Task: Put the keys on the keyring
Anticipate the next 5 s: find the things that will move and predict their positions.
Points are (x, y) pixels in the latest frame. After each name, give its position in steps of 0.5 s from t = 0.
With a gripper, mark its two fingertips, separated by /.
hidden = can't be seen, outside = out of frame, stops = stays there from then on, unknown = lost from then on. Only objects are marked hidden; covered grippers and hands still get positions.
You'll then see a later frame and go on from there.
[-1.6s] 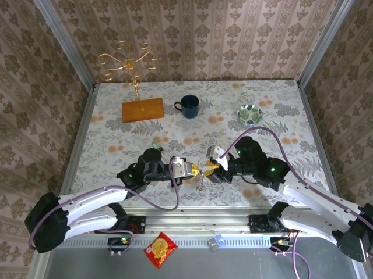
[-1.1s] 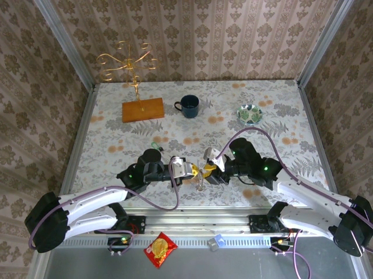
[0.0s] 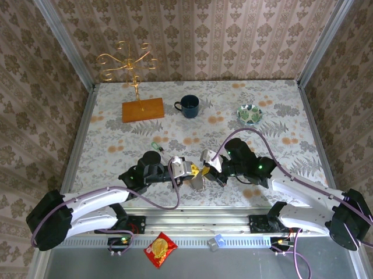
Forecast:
robot's right gripper: (202, 173)/(202, 173) (204, 173)/(205, 166) (202, 169)/(202, 168) (202, 169)/(202, 169) (200, 172)/(200, 169) (202, 174)/(203, 168) (200, 174)/(201, 168) (200, 173)/(200, 171) (202, 173)/(203, 167) (203, 172)/(204, 166) (200, 171)/(201, 165)

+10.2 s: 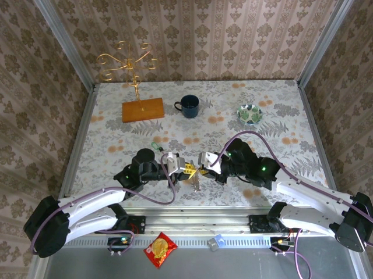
large metal keyring plate: (194, 176) (194, 176) (194, 177) (196, 177) (196, 178) (171, 185) (169, 181) (177, 175) (183, 174) stops
robot's left gripper: (195, 170)/(195, 170) (195, 171)/(195, 171) (195, 171)/(195, 171) (194, 168)/(195, 172) (178, 150)/(186, 164) (135, 135)/(152, 141) (132, 141)/(147, 143) (134, 143)/(149, 144) (138, 143)/(153, 145) (145, 142)/(159, 145) (150, 141)/(163, 145)
robot's right gripper: (200, 171)/(200, 170) (201, 175)/(201, 175) (198, 172)/(198, 172) (202, 168)/(202, 168) (202, 167)/(202, 167) (175, 174)/(175, 174) (179, 166)/(179, 166) (199, 167)/(199, 166) (206, 168)/(207, 161) (203, 165)/(208, 161) (204, 171)/(208, 169)

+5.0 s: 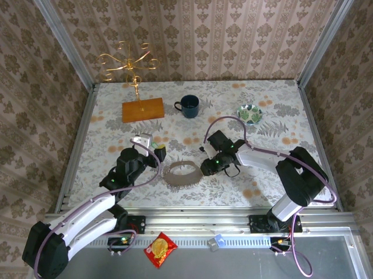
robot's left gripper: (150, 141)/(163, 145) (150, 142)/(163, 145) (150, 141)/(163, 145) (150, 141)/(163, 144) (160, 142)/(168, 147) (182, 161)/(184, 167) (188, 168)/(189, 173) (190, 170)/(190, 170) (189, 167)/(189, 168) stops
robot's right gripper: (204, 171)/(208, 170) (204, 173)/(206, 172) (204, 174)/(205, 173) (204, 170)/(204, 170) (199, 162)/(199, 162) (193, 167)/(193, 167) (191, 169)/(191, 169) (191, 170)/(192, 164) (196, 171)/(196, 164) (193, 169)/(193, 164) (190, 167)/(190, 166)

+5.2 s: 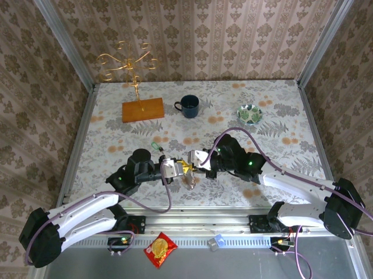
large metal keyring plate: (188, 174) (189, 173) (167, 167) (145, 161) (128, 156) (129, 157) (130, 158) (142, 160) (162, 164) (181, 167) (186, 171)
key with green tag: (157, 147) (157, 147) hidden hidden hidden hidden hidden hidden hidden (203, 164) (195, 165)
robot's left gripper: (188, 165)/(188, 167) (186, 163)/(186, 163) (162, 148)/(162, 148) (126, 144)/(126, 144) (122, 147)/(122, 147) (123, 148)/(124, 148) (124, 148)/(124, 148) (137, 148)/(137, 148) (159, 151)/(159, 151) (175, 157)/(175, 157) (183, 162)/(183, 162)
robot's right gripper: (190, 167)/(190, 167) (192, 165)/(193, 159) (195, 148)/(199, 143) (163, 138)/(168, 136) (157, 144)/(163, 141) (155, 149)/(160, 147) (160, 149)/(160, 149) (187, 157)/(187, 157) (206, 158)/(206, 158) (203, 160)/(203, 160) (195, 161)/(195, 161)

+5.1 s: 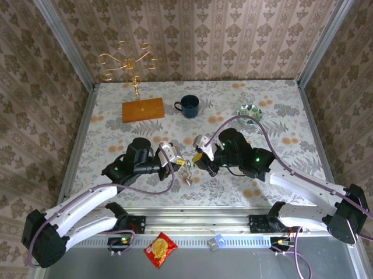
robot's right gripper: (193, 161)/(193, 161) (190, 160)/(190, 160) (189, 159)/(189, 158) (190, 157)/(190, 157) (191, 157)/(191, 156) (191, 158)/(191, 158) (190, 158)/(192, 155) (194, 159)/(197, 151) (192, 165)/(193, 157) (189, 162)/(189, 157) (189, 162)/(189, 161)

